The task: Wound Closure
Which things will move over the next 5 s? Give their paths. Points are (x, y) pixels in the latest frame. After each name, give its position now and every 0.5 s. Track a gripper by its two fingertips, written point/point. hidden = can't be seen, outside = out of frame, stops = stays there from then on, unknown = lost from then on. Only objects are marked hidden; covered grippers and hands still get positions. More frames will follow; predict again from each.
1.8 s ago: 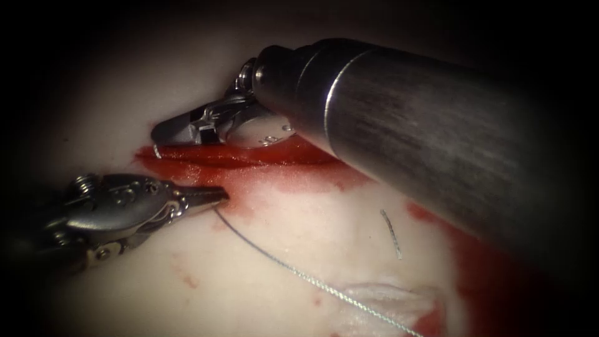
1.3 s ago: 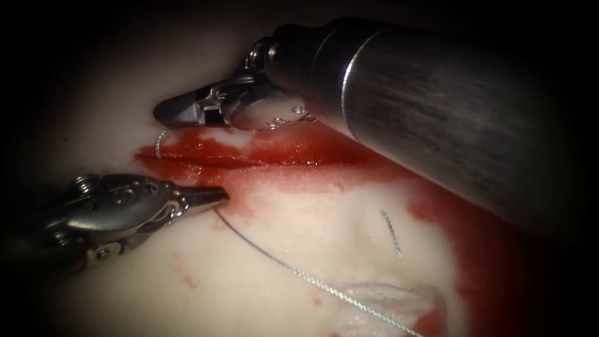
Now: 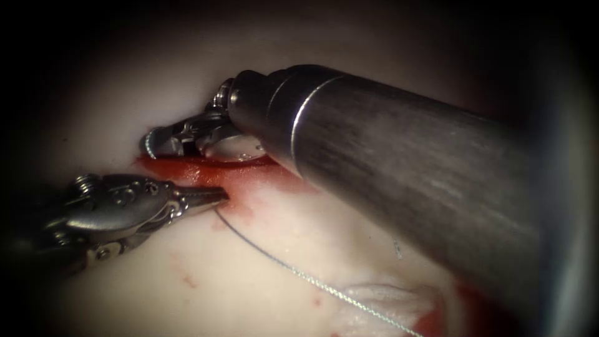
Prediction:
green braided suture thread: (273, 253) (264, 238) (259, 231) (263, 227) (267, 225) (269, 225) (273, 225) (276, 225) (276, 225) (273, 220) (258, 206)
left gripper: (226, 192)/(228, 199) (226, 192)/(228, 199) (199, 172)/(200, 179) (201, 194)/(204, 200) (208, 214)/(212, 220) outside (422, 299)/(420, 308) (433, 300)/(432, 308) (446, 307)/(445, 315) (462, 305)/(461, 312) (380, 274)/(377, 280)
right gripper: (140, 144)/(146, 151) (130, 94)/(134, 102) (187, 76)/(190, 85) (284, 77)/(286, 87) (349, 77)/(351, 86) (355, 73)/(355, 81) (386, 56)/(379, 73) (449, 25)/(429, 55) outside outside outside

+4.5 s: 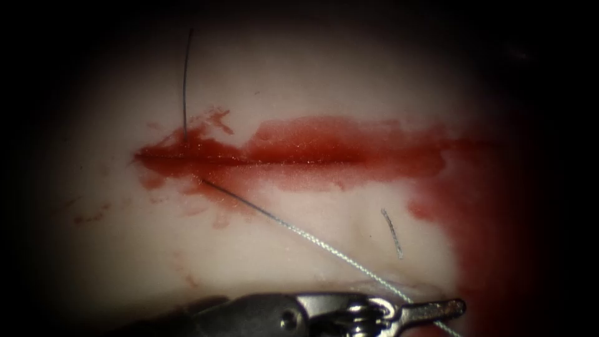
green braided suture thread: (273, 220) (258, 206) (168, 178) (215, 225) (208, 215) (216, 229) (218, 229) (223, 229) stops
left gripper: (462, 305)/(461, 312) (380, 274)/(377, 280) (189, 307)/(186, 317) (37, 192)/(36, 201) (30, 168)/(28, 178) outside outside (117, 152)/(120, 161) (195, 216)/(198, 223) (273, 280)/(276, 285) (274, 314)/(278, 326)
right gripper: outside outside (306, 36)/(306, 29) (213, 60)/(216, 51) (228, 70)/(230, 61) (268, 45)/(271, 36) (305, 35)/(308, 25) (338, 20)/(340, 10) (331, 24)/(333, 14) (325, 29)/(327, 19) (320, 29)/(322, 19)

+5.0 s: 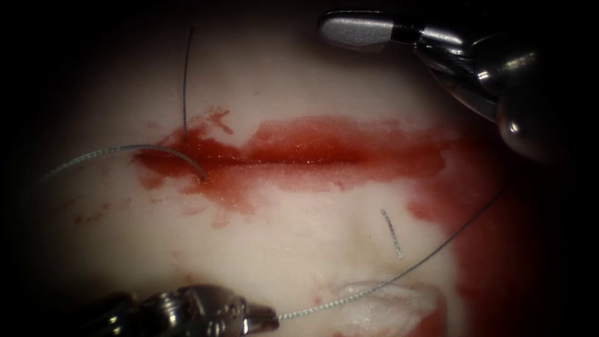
green braided suture thread: (223, 227) (216, 211) (211, 197) (173, 108) (193, 161) (194, 179) (196, 185) (204, 187) (197, 187) (187, 187) (183, 187)
left gripper: (274, 314)/(278, 326) (211, 325)/(209, 332) (177, 308)/(172, 321) (177, 330)/(173, 336) (132, 277)/(127, 290) (99, 232)/(95, 246) (118, 243)/(114, 255) (113, 262)/(108, 274) outside outside outside
right gripper: (320, 29)/(322, 19) (283, 49)/(285, 39) (221, 76)/(223, 66) (163, 71)/(166, 62) (147, 166)/(146, 157) (135, 206)/(132, 198) (122, 196)/(120, 190) (118, 129)/(115, 122) (166, 75)/(165, 68) (227, 28)/(228, 21) (244, 16)/(246, 7)

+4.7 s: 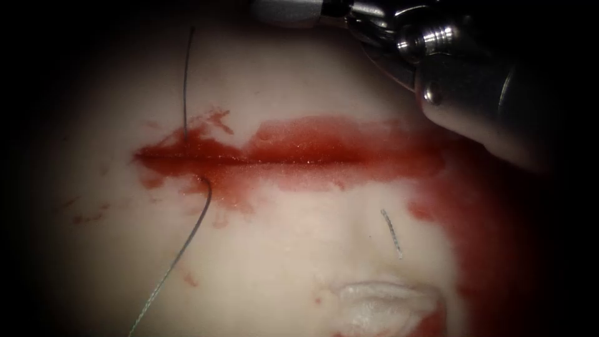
green braided suture thread: (183, 187) (183, 187) (183, 187) (183, 187) (183, 187) (183, 187) (181, 176) (145, 162) (141, 161) (146, 159) (152, 154)
left gripper: outside outside outside outside outside outside (173, 223)/(171, 228) (109, 133)/(108, 140) (107, 123)/(108, 131) (106, 152)/(107, 161) (92, 197)/(92, 205)
right gripper: (251, 9)/(253, 2) (239, 20)/(241, 11) (230, 35)/(232, 26) (226, 44)/(228, 35) (224, 48)/(225, 39) (222, 51)/(222, 43) (217, 58)/(217, 50) (234, 45)/(235, 37) (215, 105)/(218, 55) (203, 117)/(208, 60) (202, 82)/(207, 49)

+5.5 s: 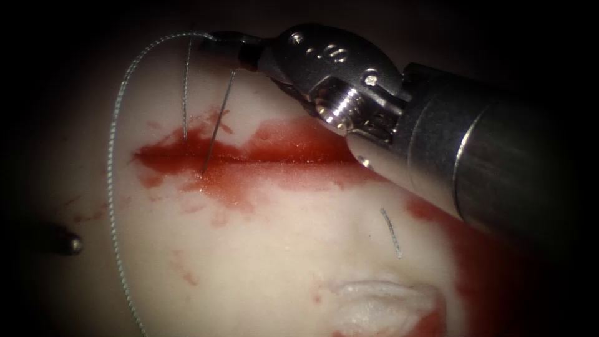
green braided suture thread: (157, 150) (157, 150) (154, 152) (154, 144) (163, 145) (162, 162) (146, 170) (138, 167) (135, 161) (137, 155) (147, 148)
left gripper: (79, 242)/(77, 249) (141, 278)/(139, 285) (156, 283)/(153, 289) outside (109, 124)/(110, 134) (125, 127)/(126, 136) (144, 158)/(145, 167) (153, 184)/(154, 192) (156, 183)/(157, 191) (139, 178)/(140, 189) (117, 160)/(118, 174)
right gripper: (201, 47)/(207, 37) (200, 47)/(206, 37) (197, 50)/(203, 39) (210, 35)/(214, 25) (201, 78)/(202, 68) (176, 160)/(174, 151) (140, 142)/(139, 134) (111, 89)/(111, 81) (95, 75)/(96, 67) (98, 83)/(101, 74) (120, 107)/(122, 98)

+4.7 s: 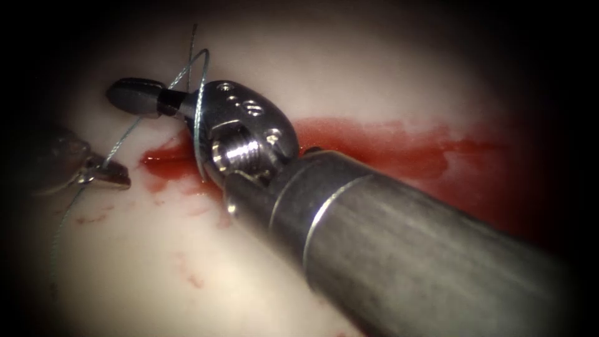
green braided suture thread: (142, 152) (150, 145) (154, 153) (164, 160) (164, 159) (161, 156) (159, 153) (161, 145) (168, 139) (160, 137) (154, 136)
left gripper: (127, 173)/(128, 185) (109, 152)/(111, 167) (163, 74)/(163, 89) (172, 78)/(172, 90) (173, 112)/(173, 122) (176, 149)/(176, 157) (179, 179)/(179, 188) (183, 187)/(184, 198) (179, 192)/(180, 204) (137, 175)/(138, 188) (112, 165)/(112, 179)
right gripper: (107, 95)/(109, 87) (128, 114)/(130, 106) (129, 148)/(129, 139) (159, 153)/(158, 144) (157, 138)/(156, 130) (146, 121)/(145, 113) (135, 105)/(135, 98) (128, 96)/(130, 89) (148, 90)/(152, 82) (152, 108)/(156, 101) (154, 119)/(159, 111)

